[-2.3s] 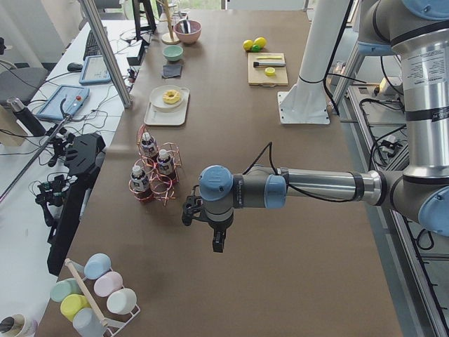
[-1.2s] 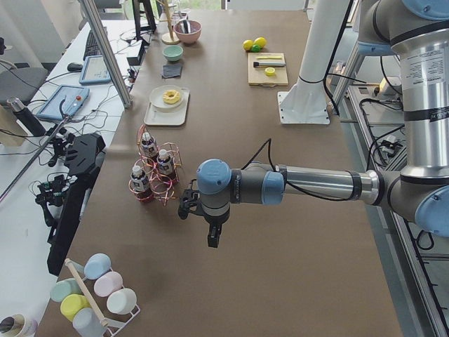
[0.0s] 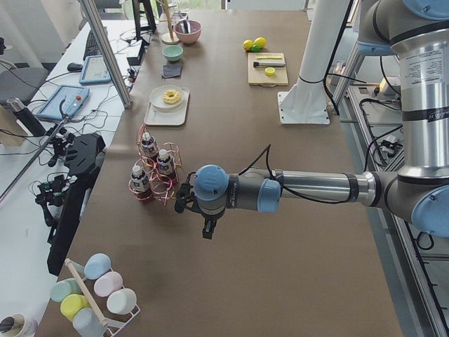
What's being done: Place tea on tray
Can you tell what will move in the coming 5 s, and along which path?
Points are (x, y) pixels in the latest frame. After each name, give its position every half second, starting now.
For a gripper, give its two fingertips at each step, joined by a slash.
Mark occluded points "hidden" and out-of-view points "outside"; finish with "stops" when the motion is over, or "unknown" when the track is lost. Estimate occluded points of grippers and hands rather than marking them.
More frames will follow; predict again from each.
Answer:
robot's left gripper: (210, 231)/(216, 207) (198, 215)/(207, 191) (177, 189)/(189, 167) (168, 171)/(178, 152) (164, 163)/(172, 145) (159, 158)/(166, 142) (154, 161)/(161, 146) (155, 160)/(161, 146) (156, 160)/(163, 146) (159, 161)/(163, 150) (159, 153)/(162, 147)
robot's right gripper: (230, 5)/outside (225, 3)/outside (220, 3)/outside (219, 5)/outside stops

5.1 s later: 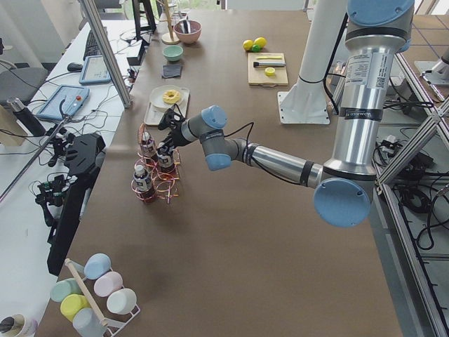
tea bottle with white cap: (166, 161) (167, 149) (167, 138) (178, 124) (197, 109) (216, 93) (221, 92) (224, 93) stops
robot's left gripper: (159, 151)/(162, 145) (158, 144)/(161, 138) (155, 130)/(159, 124) (170, 101)/(174, 95) (191, 80)/(194, 76) (211, 76)/(214, 73) (222, 76)/(225, 73) (222, 78)/(224, 75) (221, 80)/(224, 77) (220, 80)/(225, 74) (213, 79)/(221, 68)
robot's right gripper: (219, 7)/(215, 1) (219, 7)/(215, 1) (219, 7)/(215, 1) (217, 7)/(213, 1) (214, 9)/(208, 4) (212, 16)/(204, 12) (212, 18)/(204, 14) stops

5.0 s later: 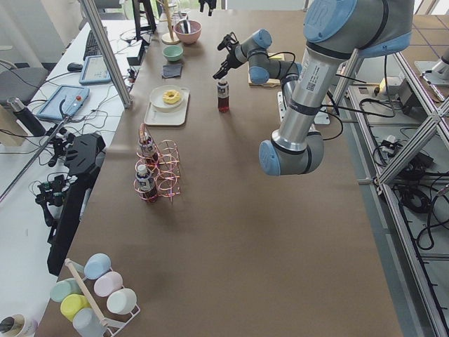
tea bottle with white cap: (223, 95) (223, 95) (223, 95) (223, 95) (223, 95) (223, 95) (223, 95) (222, 95) (213, 90) (194, 82) (184, 90)
robot's left gripper: (214, 79)/(222, 68) (198, 102)/(206, 89) (199, 143)/(208, 127) (203, 176)/(213, 157) (203, 194)/(212, 175) (204, 204)/(212, 184) stops
robot's right gripper: (210, 19)/(203, 15) (209, 28)/(201, 25) (214, 45)/(207, 42) (221, 63)/(214, 58) (228, 77)/(222, 69) (225, 83)/(220, 75) (223, 85)/(219, 77) (221, 83)/(219, 80) (214, 77)/(212, 74) (189, 68)/(188, 64) (167, 79)/(166, 76)

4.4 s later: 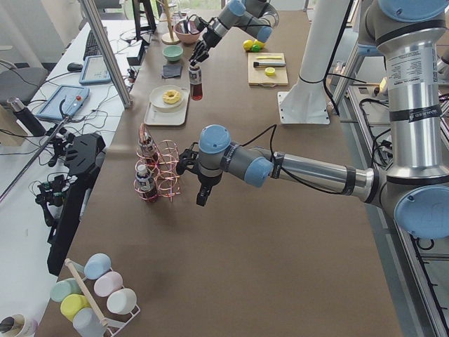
tea bottle with white cap: (196, 81) (185, 89) (175, 96) (168, 101) stops
robot's left gripper: (203, 203)/(212, 183) (202, 203)/(210, 183) (201, 203)/(210, 182) (201, 202)/(210, 182) (201, 202)/(210, 182) (201, 201)/(210, 181) (203, 204)/(212, 183) (205, 221)/(215, 198) (202, 232)/(211, 208) (217, 255)/(223, 230) (217, 257)/(223, 232)
robot's right gripper: (193, 67)/(191, 64) (168, 78)/(168, 74) (162, 86)/(161, 82) (162, 89)/(162, 85) (162, 89)/(162, 85) (164, 89)/(163, 79) (169, 82)/(169, 74) (182, 62)/(185, 55) (203, 43)/(205, 36) (218, 37)/(220, 28) (221, 22)/(223, 14)

